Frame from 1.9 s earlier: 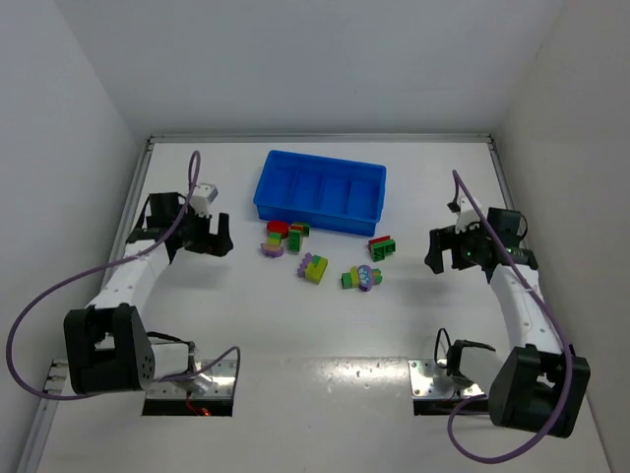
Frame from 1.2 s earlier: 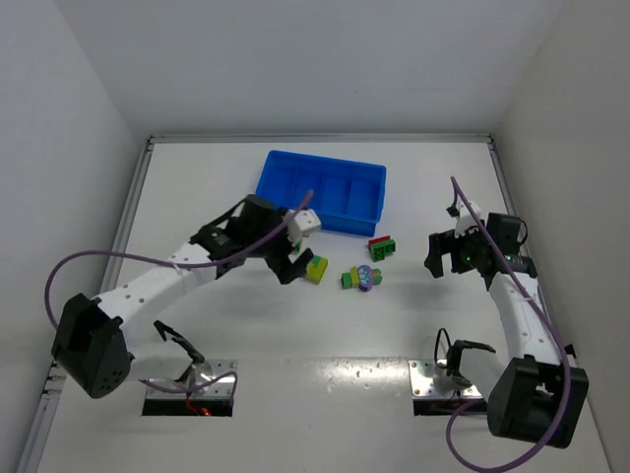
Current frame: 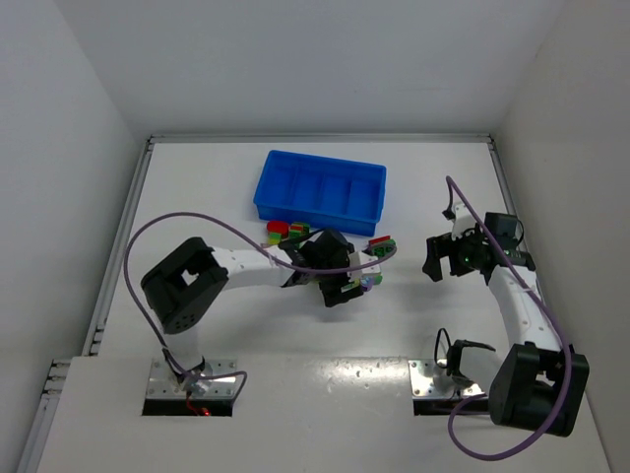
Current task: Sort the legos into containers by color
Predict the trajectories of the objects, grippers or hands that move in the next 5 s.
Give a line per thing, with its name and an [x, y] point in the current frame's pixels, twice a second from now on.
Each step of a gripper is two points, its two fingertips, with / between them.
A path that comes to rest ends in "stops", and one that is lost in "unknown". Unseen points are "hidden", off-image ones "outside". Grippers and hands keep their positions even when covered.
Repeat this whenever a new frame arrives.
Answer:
small green brick: [346, 281] hidden hidden hidden hidden hidden hidden hidden [275, 181] stops
small green brick: [376, 278] [379, 279] [370, 283] [367, 285] [367, 285] [367, 285] [367, 285] [367, 285] [367, 285] [367, 288] [366, 291]
rounded purple printed brick: [366, 279] [369, 280] [359, 284] [355, 285] stops
robot's left gripper: [343, 272]/[348, 300] [351, 275]/[354, 289] [337, 278]/[340, 289] [328, 252]/[332, 264] [292, 171]/[302, 176] [272, 183]/[289, 189] [289, 192]/[305, 209] [321, 283]/[324, 312] [339, 279]/[343, 307] [349, 273]/[353, 301] [347, 275]/[350, 302]
robot's right gripper: [424, 268]/[453, 257] [424, 268]/[453, 257] [414, 259]/[439, 248] [394, 265]/[404, 264] [399, 259]/[413, 257] [406, 250]/[428, 246] [406, 250]/[428, 244] [405, 253]/[427, 246] stops

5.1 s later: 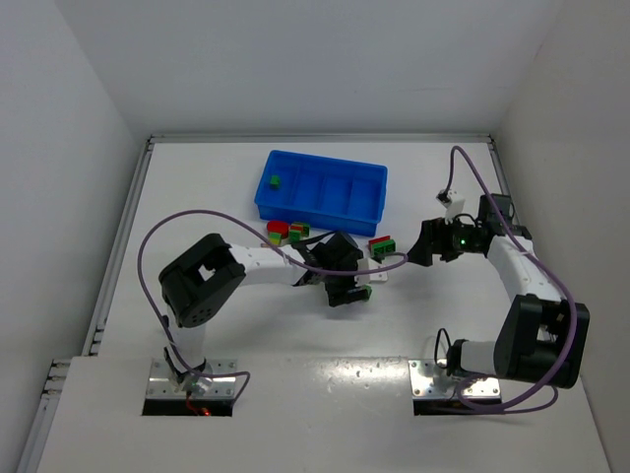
small green brick: [366, 292] [366, 287] [368, 262] [371, 258] [375, 253] [370, 241] [346, 215] [323, 188] [300, 169] [282, 174] hidden
rounded purple printed brick: [354, 289] [355, 285] [356, 262] hidden hidden hidden hidden hidden [246, 190] [234, 188] [236, 189]
robot's left gripper: [347, 276]/[350, 301] [343, 276]/[347, 300] [342, 251]/[353, 274] [349, 242]/[361, 265] [351, 245]/[362, 268] [352, 245]/[364, 268] [343, 244]/[355, 266] [286, 210]/[306, 227] [220, 189]/[246, 197] [216, 193]/[241, 199] [220, 194]/[244, 201]
robot's right gripper: [405, 257]/[427, 250] [400, 260]/[418, 254] [389, 265]/[395, 265] [380, 263]/[384, 266] [376, 257]/[379, 259] [373, 262]/[375, 263] [376, 259]/[378, 259] [364, 195]/[370, 191] [295, 182]/[302, 176] [284, 182]/[291, 177] [277, 191]/[294, 178]

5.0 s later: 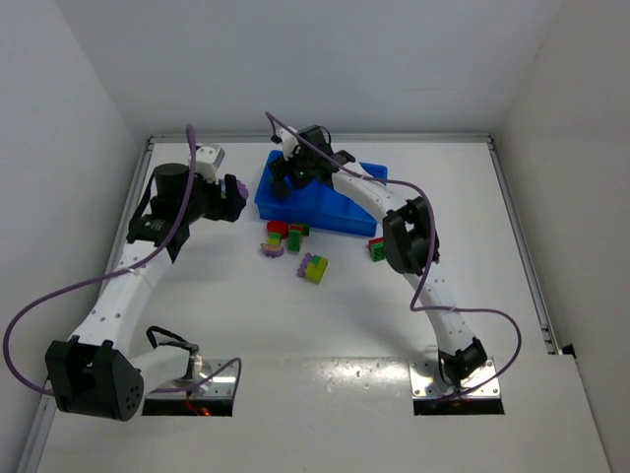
small lime brick: hidden [245, 211] [280, 229] [293, 231] [294, 230] [295, 230] [303, 225] [311, 222] [308, 224] [305, 227] [301, 230]
rounded purple printed brick: [236, 189] [260, 210] [295, 230] [307, 232] [308, 229] [309, 228] [316, 224] [322, 219] [320, 221] stops
robot's left gripper: [220, 194]/[244, 201] [245, 210]/[265, 222] [283, 226]/[299, 245] [294, 229]/[309, 248] [295, 224]/[310, 244] [293, 224]/[309, 243] [288, 221]/[304, 238] [296, 222]/[301, 229] [299, 223]/[300, 229] [303, 226]/[303, 231] [304, 229]/[304, 232]
robot's right gripper: [277, 191]/[294, 178] [319, 176]/[334, 166] [317, 218]/[331, 217] [312, 216]/[326, 216] [307, 225]/[321, 228] [305, 228]/[309, 230] [317, 223]/[320, 225] [326, 220]/[327, 221] [324, 221]/[325, 222] [318, 226]/[318, 226] [318, 225]/[318, 225]

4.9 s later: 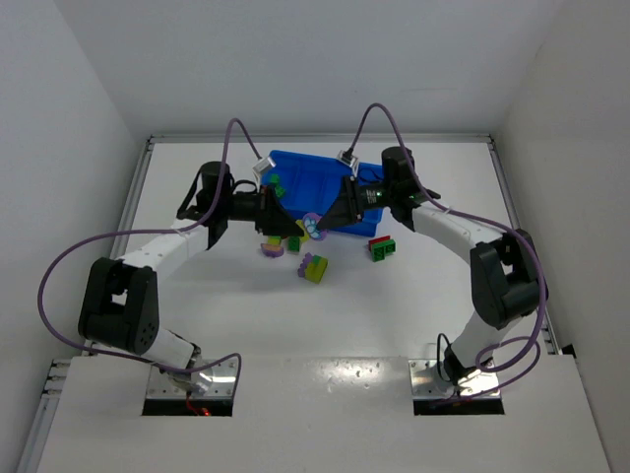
small lime brick: [302, 230] [295, 230] [299, 208] [307, 188] hidden hidden hidden hidden [313, 182] stops
rounded purple printed brick: [314, 227] [339, 205] [362, 192] [372, 191] [374, 192] [377, 191] [376, 192] [375, 193] [359, 183] [340, 169] hidden
robot's left gripper: [304, 229]/[304, 232] [298, 234]/[300, 239] [291, 205]/[300, 211] [300, 179]/[311, 183] [313, 169]/[323, 173] [314, 167]/[324, 171] [309, 171]/[321, 175] [307, 175]/[322, 180] [282, 118]/[304, 122] [256, 149]/[277, 151] [254, 148]/[275, 150]
robot's right gripper: [317, 225]/[318, 226] [344, 203]/[345, 205] [362, 192]/[369, 191] [370, 193]/[378, 192] [371, 193]/[379, 192] [375, 192]/[382, 191] [373, 193]/[381, 192] [373, 194]/[381, 193] [359, 187]/[366, 186] [334, 169]/[342, 165] [341, 176]/[348, 171]

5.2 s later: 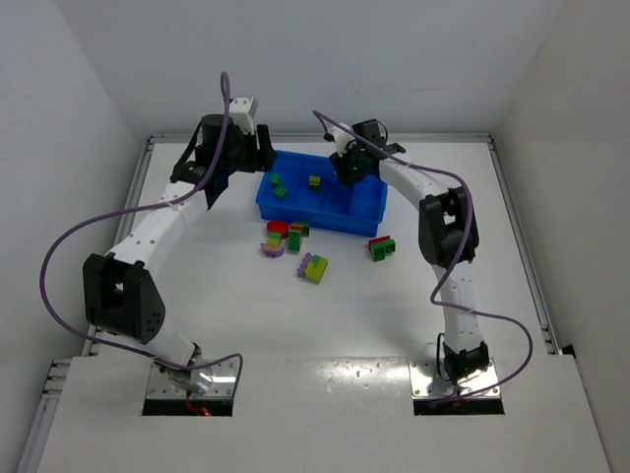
robot's left gripper: [254, 151]/[275, 154] [253, 155]/[274, 157] [253, 173]/[273, 177] [285, 223]/[298, 239] [294, 234]/[304, 254] [291, 233]/[302, 252] [288, 229]/[300, 248] [288, 227]/[300, 246] stops
robot's right gripper: [342, 181]/[349, 175] [340, 184]/[351, 173] [343, 167]/[357, 155] [386, 229]/[412, 209] [403, 253]/[418, 233] [406, 268]/[411, 249] [403, 270]/[408, 243] [400, 266]/[403, 240] [396, 261]/[396, 235] [388, 256]/[387, 232] [386, 250]/[385, 239]

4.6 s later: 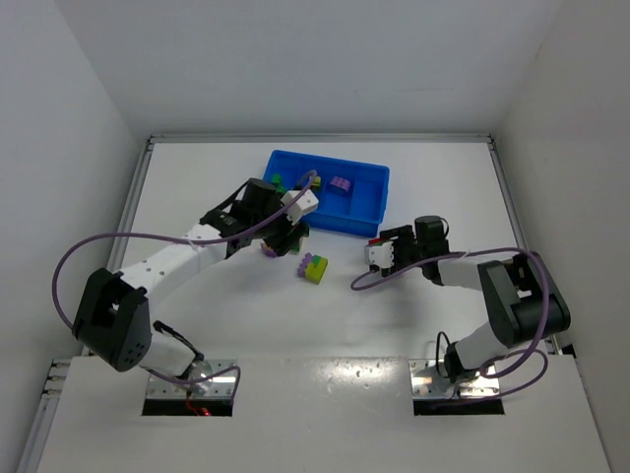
flat red brick: [380, 242] [381, 241] [368, 232] [356, 247] [347, 258] [344, 255] [342, 256] [336, 265] [324, 272] [287, 236] [264, 222]
green square brick: hidden [377, 250] [371, 235] [359, 241] [350, 247] [347, 243] [344, 244] [338, 253] [326, 261] [290, 230] [264, 214]
green square brick: hidden [388, 246] [379, 234] [367, 246] [360, 256] [357, 253] [354, 254] [359, 251] [370, 239] [344, 173] [295, 181]
robot's left gripper: [284, 226]/[297, 243] [286, 226]/[298, 243] [293, 233]/[305, 251] [305, 239]/[311, 254] [318, 242]/[323, 254] [332, 247]/[334, 260] [338, 248]/[340, 259] [339, 254]/[340, 259] [325, 269]/[326, 276] [282, 233]/[288, 240] [252, 215]/[259, 220]
robot's right gripper: [387, 255]/[385, 233] [387, 251]/[386, 240] [387, 244]/[389, 233] [365, 257]/[365, 251] [359, 257]/[357, 254] [357, 253]/[355, 251] [352, 256]/[350, 254] [353, 256]/[351, 254] [372, 246]/[371, 244] [339, 173]/[345, 169] [284, 182]/[290, 178]

